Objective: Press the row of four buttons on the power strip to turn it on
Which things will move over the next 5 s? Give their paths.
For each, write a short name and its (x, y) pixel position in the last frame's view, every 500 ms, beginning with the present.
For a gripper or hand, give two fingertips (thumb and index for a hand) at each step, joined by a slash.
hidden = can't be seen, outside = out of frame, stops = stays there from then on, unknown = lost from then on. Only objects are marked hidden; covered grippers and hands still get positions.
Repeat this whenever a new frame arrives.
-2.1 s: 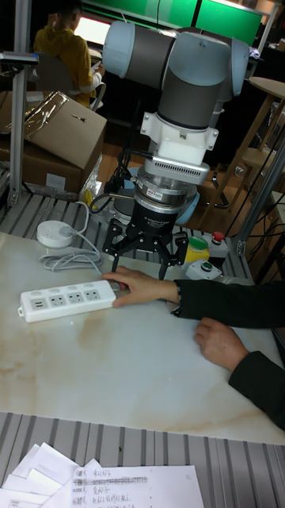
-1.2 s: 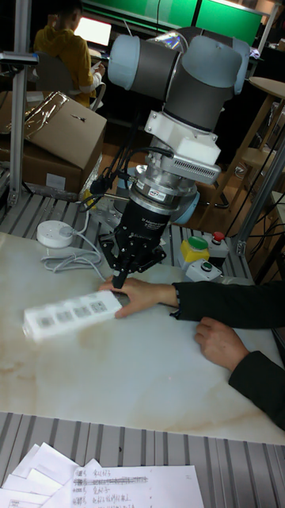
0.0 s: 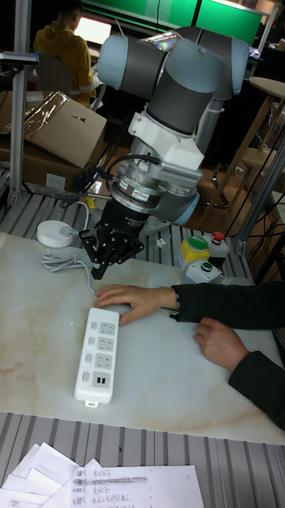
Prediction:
white power strip: (98, 356) (95, 356) (93, 356) stops
black two-finger gripper: (95, 279)/(99, 279) (99, 284)/(103, 284) (103, 289)/(107, 288) (98, 303)/(102, 303) (89, 314)/(93, 314) (83, 311)/(86, 310) (83, 312)/(86, 311) (88, 319)/(91, 318) (90, 328)/(93, 326) (91, 329)/(94, 327) (94, 321)/(97, 320)

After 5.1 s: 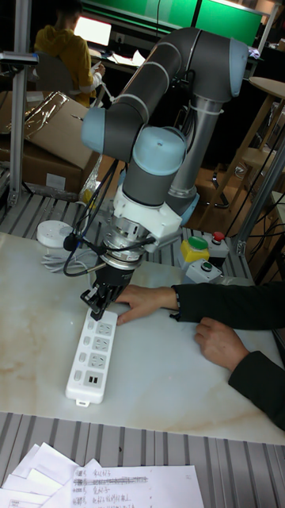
black two-finger gripper: (95, 320)/(98, 318) (91, 324)/(94, 323) (89, 328)/(92, 327) (90, 323)/(93, 322) (89, 323)/(92, 322) (79, 336)/(83, 335) (79, 339)/(83, 338) (83, 337)/(86, 337) (89, 332)/(93, 332) (86, 339)/(89, 338) (82, 345)/(85, 344)
hand on the left: (118, 323)/(97, 306) (118, 323)/(97, 306) (118, 323)/(97, 306) (119, 323)/(97, 306) (119, 323)/(98, 306) (121, 323)/(101, 304) (120, 323)/(101, 304) (122, 326)/(103, 305) (125, 331)/(106, 308) (126, 331)/(108, 307) (128, 331)/(110, 306)

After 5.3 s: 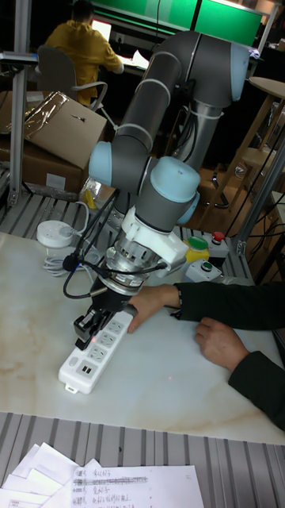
white power strip: (95, 351) (95, 351) (95, 351) (94, 363) (93, 369) stops
black two-finger gripper: (80, 349)/(83, 348) (86, 340)/(89, 339) (92, 330)/(95, 330) (89, 326)/(93, 326) (92, 322)/(96, 322) (98, 319)/(102, 318) (88, 339)/(92, 338) (78, 360)/(82, 358) (72, 374)/(76, 372) (70, 388)/(74, 387) (69, 395)/(73, 393)
hand on the left: (129, 331)/(112, 306) (130, 330)/(112, 305) (130, 329)/(112, 305) (127, 333)/(112, 316) (124, 335)/(111, 321) stops

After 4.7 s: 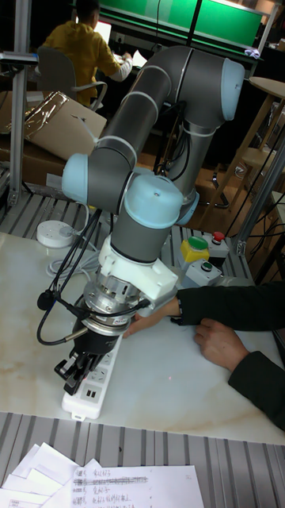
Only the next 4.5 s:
black two-finger gripper: (69, 394)/(73, 393) (69, 395)/(73, 394) (68, 393)/(72, 391) (67, 385)/(71, 384) (66, 377)/(70, 376) (67, 378)/(71, 377) (69, 382)/(73, 380) (69, 383)/(73, 382) (76, 359)/(81, 359) (86, 329)/(91, 329)

